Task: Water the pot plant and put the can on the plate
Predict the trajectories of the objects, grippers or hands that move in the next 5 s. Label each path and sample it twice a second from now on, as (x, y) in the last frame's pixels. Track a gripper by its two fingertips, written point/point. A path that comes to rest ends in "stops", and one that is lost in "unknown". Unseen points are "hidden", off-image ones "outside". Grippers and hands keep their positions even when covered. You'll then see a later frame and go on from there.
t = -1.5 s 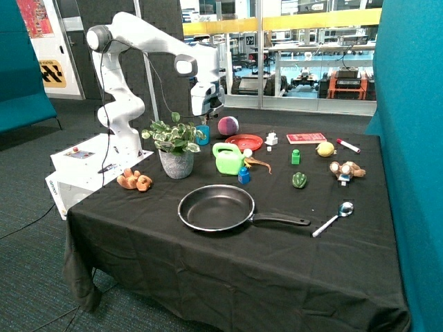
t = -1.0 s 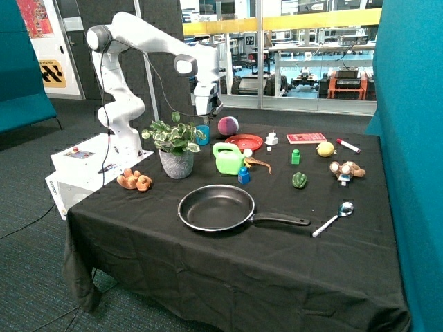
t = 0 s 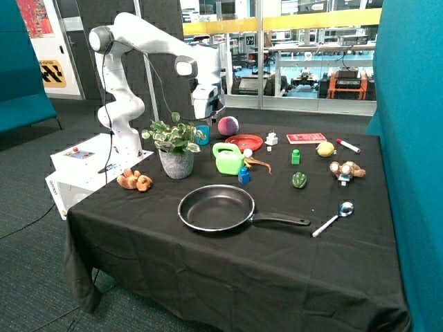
gripper: (211, 125)/(213, 124) (211, 127)/(214, 125) (212, 132)/(217, 128) (215, 135)/(220, 131) (216, 140)/(222, 135) (218, 143)/(223, 138) (218, 146)/(223, 142) (218, 147)/(222, 143) (218, 149)/(222, 145) stops

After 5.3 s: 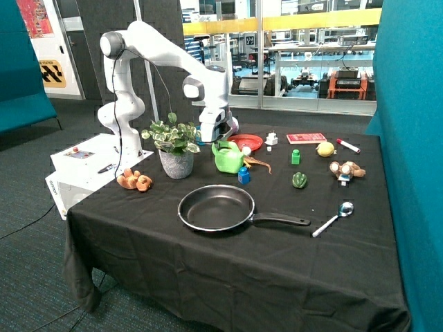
green watering can: (229, 158) (227, 148) (225, 142) (224, 136) (219, 130) (212, 124) (203, 122) (195, 121) (187, 122) (182, 124) (178, 126)
gripper: (218, 146)/(220, 145) (217, 137)/(218, 136) (216, 131)/(218, 130) (214, 126)/(216, 125) (210, 119)/(212, 118) (203, 114)/(205, 113) (195, 113)/(197, 112) (188, 112)/(191, 111) (181, 112)/(184, 112) (177, 115)/(180, 114) (174, 117)/(177, 116)

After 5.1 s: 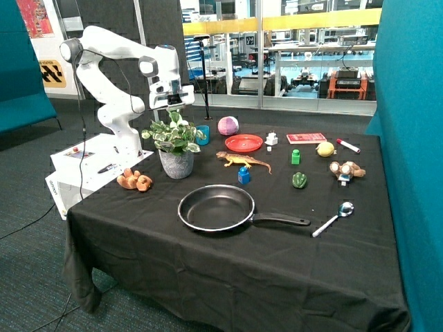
green watering can: (177, 126) (175, 127) (172, 128) (174, 129) (174, 128) (176, 125) (179, 122) (184, 119) (191, 116) (198, 114) (206, 111)
gripper: (173, 117)/(177, 117) (171, 119)/(174, 118) (168, 121)/(172, 120) (172, 123)/(175, 123) (170, 125)/(174, 124) (173, 118)/(177, 118) (175, 114)/(178, 113) (178, 110)/(181, 110) (184, 107)/(187, 106) (190, 104)/(193, 103) (198, 101)/(200, 100)

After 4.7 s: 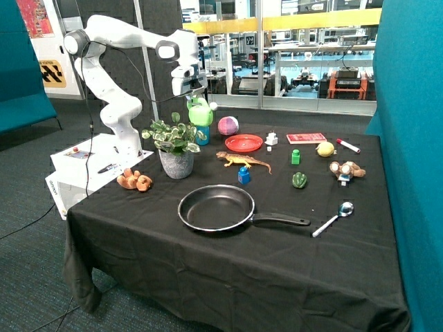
green watering can: (201, 113) (209, 110) (217, 108) (224, 108) (231, 109) (237, 113) (242, 116) (243, 120) (244, 124) (244, 128) (243, 131)
gripper: (193, 103)/(195, 102) (202, 100)/(203, 99) (209, 99)/(210, 98) (216, 99)/(217, 98) (223, 100)/(224, 99) (229, 104)/(230, 103) (233, 108)/(234, 107) (236, 112)/(236, 111) (236, 117)/(236, 116) (236, 121)/(236, 119) (236, 123)/(236, 122)

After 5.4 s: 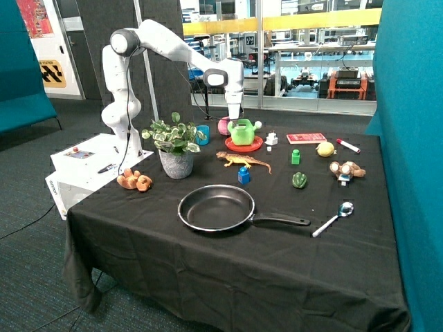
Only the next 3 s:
gripper: (235, 125)/(235, 124) (235, 126)/(235, 124) (235, 125)/(235, 124) (235, 125)/(235, 123) (233, 123)/(233, 120) (229, 120)/(229, 117) (223, 121)/(224, 118)

